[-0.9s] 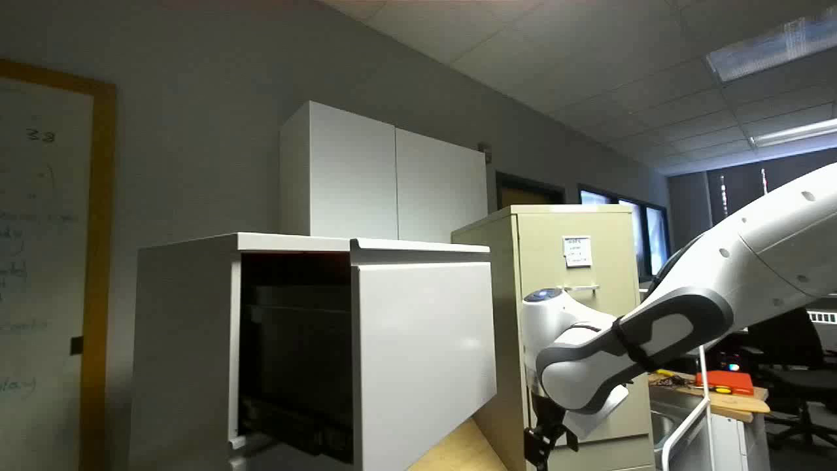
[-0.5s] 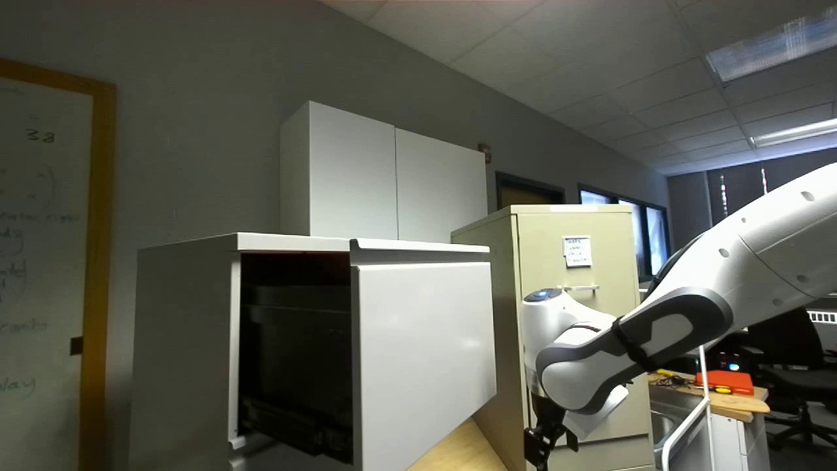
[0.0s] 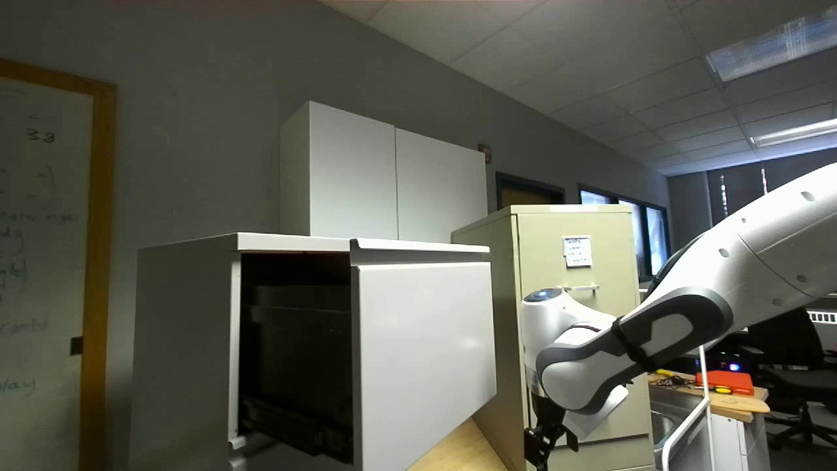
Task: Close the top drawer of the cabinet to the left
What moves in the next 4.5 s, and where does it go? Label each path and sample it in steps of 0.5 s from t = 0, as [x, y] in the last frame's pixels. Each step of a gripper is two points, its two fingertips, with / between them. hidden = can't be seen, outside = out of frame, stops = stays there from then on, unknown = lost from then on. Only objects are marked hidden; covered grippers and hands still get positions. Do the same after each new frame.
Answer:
white cabinet drawer: [374, 349] [374, 349] [374, 349] [374, 349] [374, 349] [370, 349] [349, 347] [330, 341] [316, 338] [311, 339]
gripper: [572, 450]/outside [566, 435]/[538, 458] [557, 385]/[530, 402] [529, 366]/[518, 371] [497, 335]/[495, 336] [462, 325]/[461, 326] [424, 321]/[422, 321] [368, 331]/[366, 331] [329, 337]/[326, 337] unknown

